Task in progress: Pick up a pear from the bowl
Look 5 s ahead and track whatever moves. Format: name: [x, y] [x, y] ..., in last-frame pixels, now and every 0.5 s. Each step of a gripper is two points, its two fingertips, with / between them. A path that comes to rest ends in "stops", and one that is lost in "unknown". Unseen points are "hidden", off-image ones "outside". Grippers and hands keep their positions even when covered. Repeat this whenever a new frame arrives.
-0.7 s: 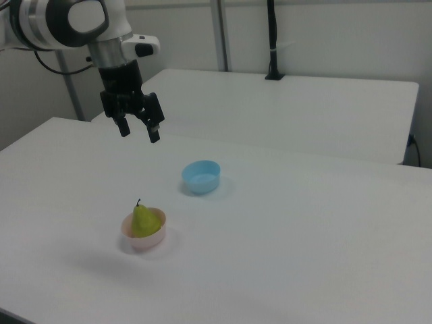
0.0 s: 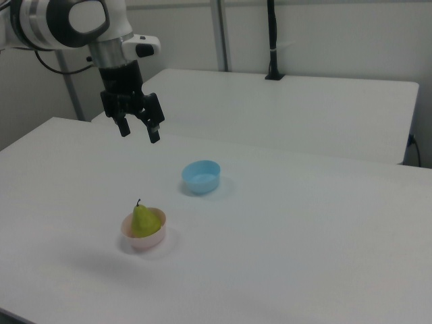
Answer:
green pear: [145, 222] [145, 222] [145, 222] [145, 222] [145, 222] [144, 220] [143, 215] [165, 223] [195, 235] [225, 248] [229, 249]
gripper: [156, 141]/[129, 135] [156, 144]/[127, 139] [154, 165]/[121, 162] [150, 199]/[122, 197] [158, 215]/[133, 214] [158, 223]/[134, 223] [156, 219]/[134, 219] [153, 195]/[130, 194] [208, 213]/[183, 211] [241, 248]/[215, 245] [240, 216]/[206, 215]

